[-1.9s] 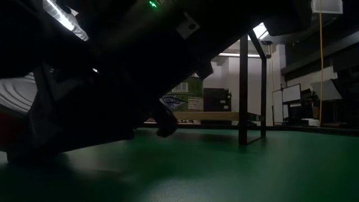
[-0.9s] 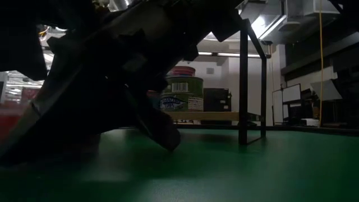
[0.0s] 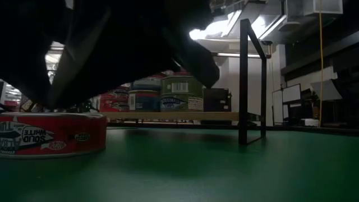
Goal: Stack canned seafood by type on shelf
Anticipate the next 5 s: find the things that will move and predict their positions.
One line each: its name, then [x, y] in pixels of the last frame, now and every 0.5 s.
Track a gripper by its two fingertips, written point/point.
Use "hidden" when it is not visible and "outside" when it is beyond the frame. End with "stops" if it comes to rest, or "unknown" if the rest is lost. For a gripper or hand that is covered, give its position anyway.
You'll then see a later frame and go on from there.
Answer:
red tuna can: [49, 135] [49, 135] [49, 135] [52, 135] [56, 134] [61, 132] [64, 120] [52, 100] [52, 100] [54, 100] [57, 101]
robot's left gripper: [48, 105]/[48, 105] [49, 128]/[49, 128] [46, 130]/[46, 130] [42, 131]/[42, 131] [14, 135]/[14, 135] [32, 125]/[32, 125] [55, 99]/[55, 99] [48, 65]/[48, 65] outside outside [29, 53]/outside
robot's right gripper: [60, 91]/[62, 91] [75, 89]/[77, 89] [67, 128]/[69, 128] [78, 97]/[80, 98] [76, 110]/[78, 110] [77, 120]/[79, 120] [64, 132]/[66, 132] [74, 159]/[76, 159] [74, 156]/[77, 156] [73, 154]/[75, 154] [71, 140]/[73, 140]

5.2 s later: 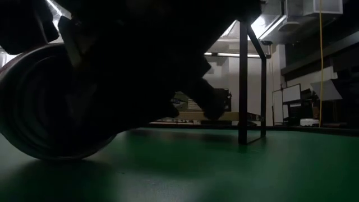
red tuna can: [58, 102] [60, 103] [60, 104] [59, 105] [58, 106] [60, 106] [65, 106] [67, 105] [69, 99] [74, 78] [85, 47]
robot's left gripper: [44, 53]/[6, 3] [61, 53]/[27, 15] [72, 59]/[40, 38] [67, 70]/[36, 56] [65, 75]/[35, 64] [65, 75]/[37, 63] [64, 92]/[36, 89] [66, 90]/[29, 93] [54, 93]/[25, 95] [57, 75]/[30, 75] [74, 34]/[60, 35]
robot's right gripper: [66, 135]/[68, 135] [47, 120]/[50, 120] [36, 109]/[39, 110] [47, 102]/[49, 103] [39, 89]/[41, 90] [35, 91]/[37, 92] [24, 96]/[26, 97] [15, 99]/[18, 100] outside outside outside

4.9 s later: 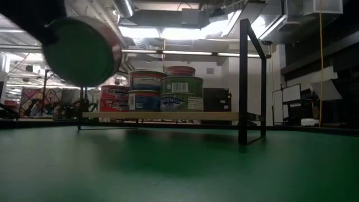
red tuna can: [82, 52] [94, 36] [122, 48] [124, 55] [119, 63] [111, 74] [116, 75] [116, 75] [116, 76] [116, 79] [116, 80]
robot's left gripper: [68, 44]/[50, 45] [80, 27]/[73, 33] [112, 38]/[109, 46] [115, 48]/[113, 55] [113, 54]/[111, 60] [103, 66]/[100, 74] [109, 68]/[105, 76] [107, 73]/[103, 80] [108, 74]/[103, 81] [111, 76]/[107, 82] [112, 76]/[107, 83]
robot's right gripper: outside outside outside outside outside outside outside outside outside outside [256, 19]/[256, 20]

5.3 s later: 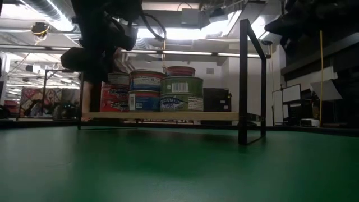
robot's left gripper: [111, 75]/[107, 82] [102, 70]/[97, 78] [92, 31]/[91, 35] [103, 13]/[97, 7] [92, 32]/[87, 26] [96, 49]/[92, 44] stops
robot's right gripper: [265, 27]/[264, 27] [269, 22]/[269, 23] [281, 25]/[280, 26] [282, 33]/[281, 34] [280, 39]/[280, 39] [280, 64]/[280, 64] stops

